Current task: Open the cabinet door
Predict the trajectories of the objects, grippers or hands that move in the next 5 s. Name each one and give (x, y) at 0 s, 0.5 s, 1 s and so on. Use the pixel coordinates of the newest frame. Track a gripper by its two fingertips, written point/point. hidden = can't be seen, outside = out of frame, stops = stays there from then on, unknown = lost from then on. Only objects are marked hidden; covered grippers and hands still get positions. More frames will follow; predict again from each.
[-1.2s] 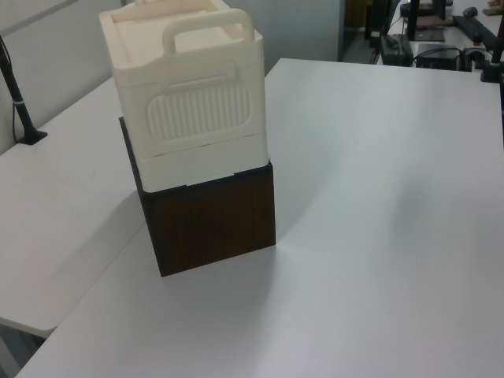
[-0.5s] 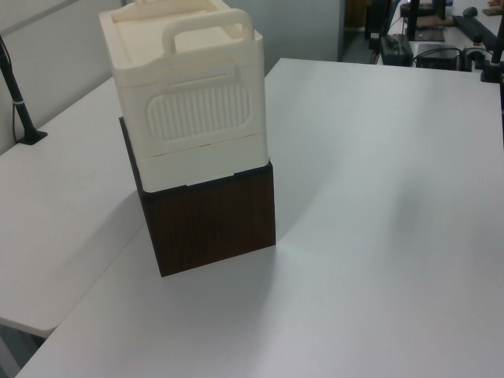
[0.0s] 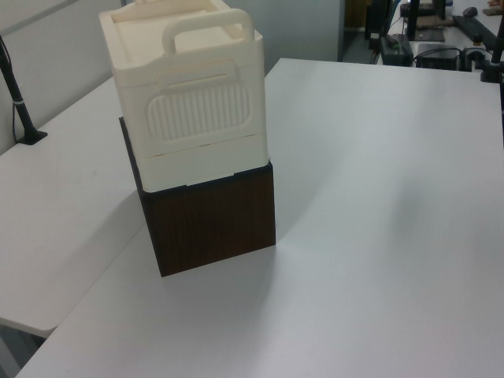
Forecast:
gripper: (380, 37)/(374, 50) (380, 38)/(373, 50) (380, 37)/(374, 50) (378, 37)/(380, 50) (370, 37)/(377, 49) (335, 37)/(340, 44) (312, 44)/(318, 51) (288, 61)/(293, 66) (273, 73)/(277, 79) (262, 80)/(265, 84) (262, 81)/(264, 83)

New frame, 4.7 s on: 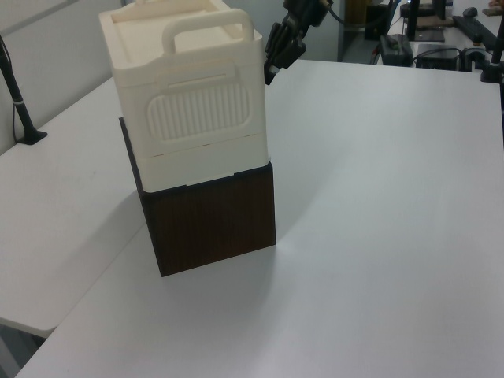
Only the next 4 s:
cream plastic cabinet door: hidden hidden (254, 72) (267, 65) (275, 54) (272, 46) (266, 43) stops
gripper: (262, 81)/(264, 83) (262, 80)/(264, 82) (291, 72)/(293, 73) (319, 59)/(321, 61) (346, 31)/(348, 37) (374, 11)/(372, 18) (392, 15)/(388, 23) (395, 19)/(388, 28) (389, 20)/(382, 31)

